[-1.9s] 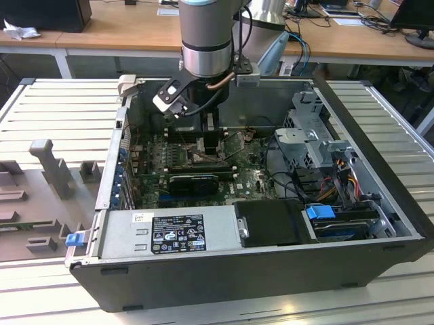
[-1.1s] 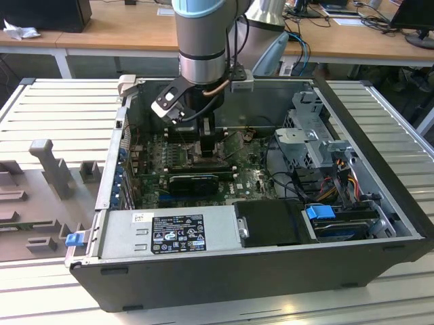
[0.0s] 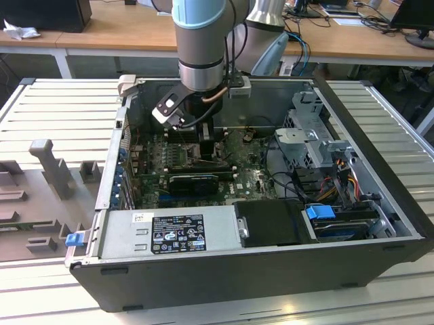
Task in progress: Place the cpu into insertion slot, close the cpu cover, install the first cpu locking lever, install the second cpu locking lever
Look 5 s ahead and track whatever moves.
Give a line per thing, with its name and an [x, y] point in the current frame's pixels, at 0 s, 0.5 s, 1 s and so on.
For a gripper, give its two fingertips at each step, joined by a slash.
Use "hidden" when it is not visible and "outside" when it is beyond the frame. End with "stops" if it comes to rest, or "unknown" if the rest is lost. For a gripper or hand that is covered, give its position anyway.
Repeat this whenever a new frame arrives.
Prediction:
gripper: [206, 160]/[205, 146] [206, 160]/[205, 147] [206, 162]/[204, 148] [206, 162]/[204, 147] [206, 162]/[204, 147] [206, 162]/[204, 146] [206, 160]/[204, 144] [206, 157]/[204, 142] [206, 154]/[204, 142] [205, 151]/[205, 147] [205, 148]/[205, 148]

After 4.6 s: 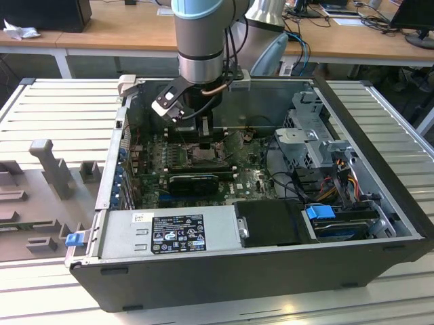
gripper: [205, 150]/[205, 148] [205, 148]/[205, 148] [205, 146]/[205, 146] [209, 146]/[209, 146] [209, 146]/[209, 146] [209, 143]/[209, 143] [209, 139]/[209, 139] [210, 138]/[210, 138] [211, 135]/[211, 135] [215, 135]/[215, 135] [218, 135]/[218, 135]

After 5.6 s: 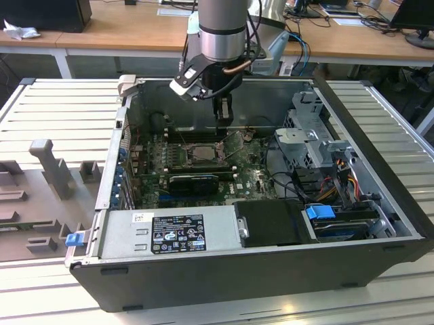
gripper: [221, 135]/[221, 135] [225, 135]/[225, 135] [230, 135]/[230, 135] [234, 135]/[234, 135] [239, 135]/[239, 135] [243, 135]/[243, 135] [247, 135]/[247, 135] [248, 137]/[248, 136] [252, 138]/[252, 138] [250, 141]/[250, 140] [246, 141]/[246, 141]

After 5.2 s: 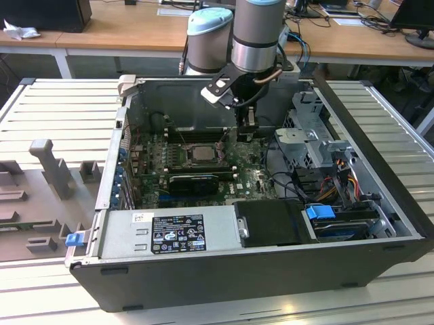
metal CPU socket cover: [224, 142] [217, 144] [205, 149] [205, 151] stops
gripper: [241, 141]/[241, 141] [232, 141]/[232, 141] [222, 142]/[222, 142] [219, 144]/[219, 143] [214, 145]/[214, 145] [209, 146]/[209, 146] [208, 146]/[208, 146] [207, 146]/[207, 146] [206, 145]/[206, 145] [206, 143]/[206, 143] [206, 141]/[206, 141]

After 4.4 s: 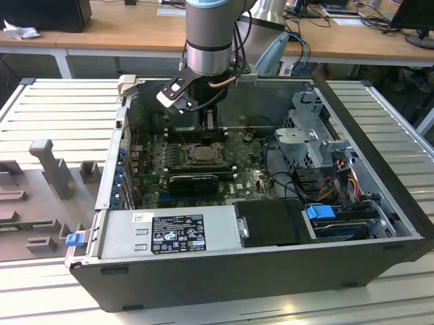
gripper: [206, 144]/[206, 144] [206, 141]/[206, 141] [207, 139]/[206, 139] [207, 132]/[207, 132] [207, 128]/[207, 128] stops

